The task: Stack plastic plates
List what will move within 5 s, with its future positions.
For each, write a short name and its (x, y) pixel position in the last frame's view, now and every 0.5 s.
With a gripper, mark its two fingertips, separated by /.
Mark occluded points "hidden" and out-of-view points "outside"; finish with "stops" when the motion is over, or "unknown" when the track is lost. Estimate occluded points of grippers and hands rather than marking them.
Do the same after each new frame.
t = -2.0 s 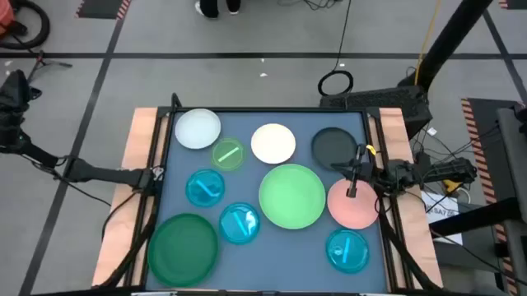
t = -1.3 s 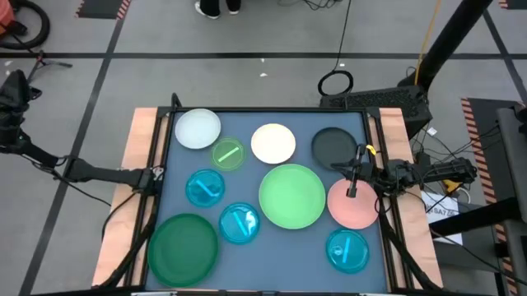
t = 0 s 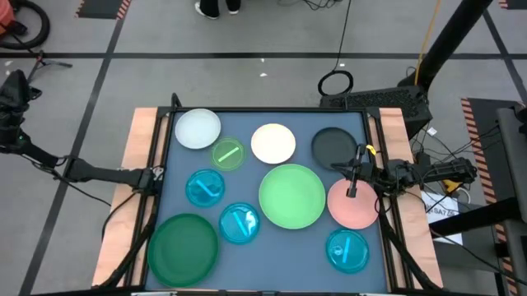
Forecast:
robot's left gripper: (23, 67)/(18, 69) (23, 67)/(18, 69) (23, 67)/(18, 69) (129, 116)/(127, 120) (199, 156)/(198, 160) (227, 178)/(226, 183) (235, 178)/(235, 183) (238, 182)/(238, 187) (226, 181)/(226, 186) (213, 188)/(213, 194) (204, 186)/(204, 192)
robot's right gripper: (330, 167)/(330, 167) (330, 167)/(330, 167) (330, 167)/(330, 167) (336, 155)/(336, 154) (334, 159)/(334, 158) (331, 158)/(331, 158) (322, 159)/(323, 159) (302, 175)/(303, 174) (280, 194)/(280, 193) (251, 201)/(251, 200) (225, 205)/(225, 205)

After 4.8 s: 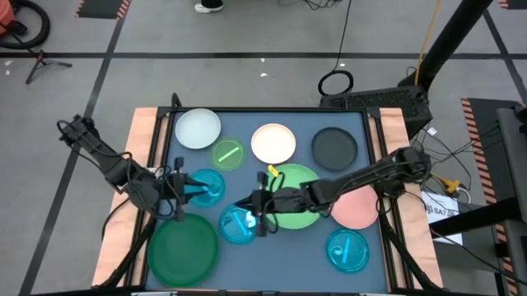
dark green plate: (183, 250) (183, 250) (183, 250) (183, 250) (183, 250) (183, 250) (183, 249) (184, 249) (197, 256) (201, 261) (202, 254)
robot's left gripper: (208, 185)/(208, 191) (197, 178)/(197, 184) (190, 172)/(189, 178) stops
robot's right gripper: (234, 203)/(234, 203) (213, 208)/(213, 207) (200, 212)/(201, 211) (205, 213)/(205, 212) (208, 215)/(210, 209) (208, 226)/(212, 213) (209, 227)/(213, 215) (209, 227)/(212, 218) (208, 225)/(209, 221) (206, 223)/(206, 223) (205, 216)/(205, 216)

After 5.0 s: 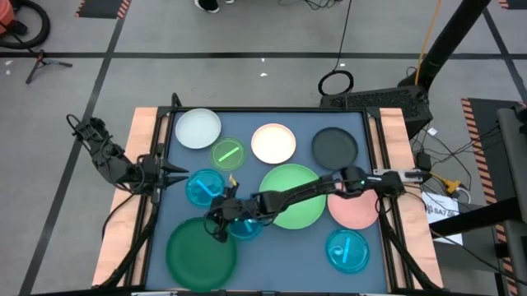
dark green plate: (202, 254) (203, 251) (203, 251) (203, 251) (201, 252) (198, 253) (206, 254) (249, 225) (287, 198) (297, 190) (295, 192)
robot's left gripper: (190, 173)/(189, 178) (190, 172)/(189, 178) (190, 173)/(189, 178) (190, 173)/(189, 178) (190, 173)/(189, 178) (190, 173)/(189, 178) (190, 173)/(189, 178) (190, 172)/(189, 178) (190, 170)/(189, 175) (188, 156)/(189, 161) (194, 163)/(196, 167)
robot's right gripper: (205, 216)/(205, 216) (222, 206)/(222, 206) (234, 227)/(237, 223) (230, 228)/(235, 221) (226, 231)/(231, 225) (221, 225)/(221, 225) (217, 216)/(217, 216) (269, 181)/(269, 181) (308, 165)/(308, 165) (318, 163)/(319, 162) (312, 159)/(316, 155)

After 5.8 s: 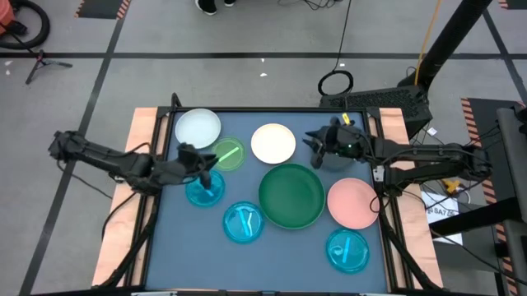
robot's left gripper: (217, 155)/(220, 158) (217, 142)/(220, 145) (203, 146)/(204, 149) (202, 145)/(202, 149) (202, 144)/(203, 148) (203, 146)/(203, 146) (202, 144)/(204, 151) stops

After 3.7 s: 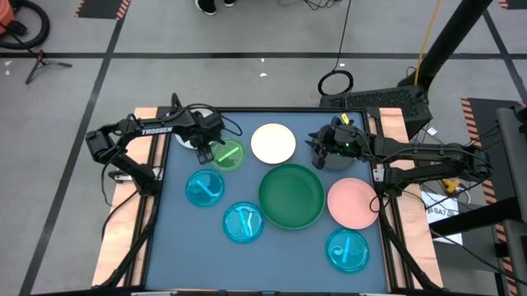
pale grey-white plate: (198, 128) (198, 128) (198, 128) (198, 128) (198, 127) (196, 125) (210, 124) (250, 135) (276, 162) (283, 176) (286, 184)
robot's left gripper: (201, 142)/(203, 149) (198, 139)/(202, 146) (201, 141)/(204, 148) (200, 143)/(203, 150) (197, 146)/(200, 153) (197, 145)/(197, 146) (207, 139)/(207, 140) (249, 159)/(249, 159) (267, 190)/(267, 190) (274, 201)/(273, 202) (273, 202)/(272, 204)

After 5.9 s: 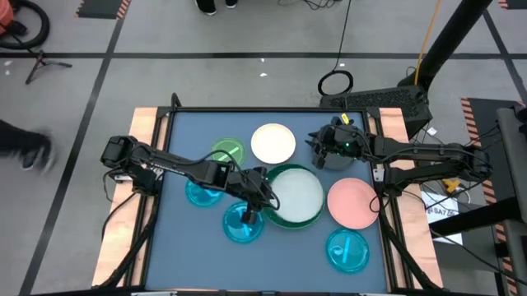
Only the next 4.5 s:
black plate: (334, 149) (334, 149) (334, 149) (334, 149) (334, 149) (334, 149) (334, 149) (334, 149) (335, 147) (338, 139)
robot's left gripper: (273, 199)/(272, 206) (272, 199)/(271, 206) (256, 190)/(254, 197) (246, 178)/(244, 185) (226, 149)/(227, 156) (214, 149)/(216, 155) (212, 144)/(215, 151) stops
robot's right gripper: (304, 140)/(307, 134) (304, 140)/(307, 134) (305, 140)/(308, 135) (305, 140)/(308, 135) (304, 141)/(308, 136) (289, 139)/(293, 135) (303, 140)/(308, 136) (309, 153)/(314, 150) (310, 151)/(315, 148) (318, 146)/(318, 146)

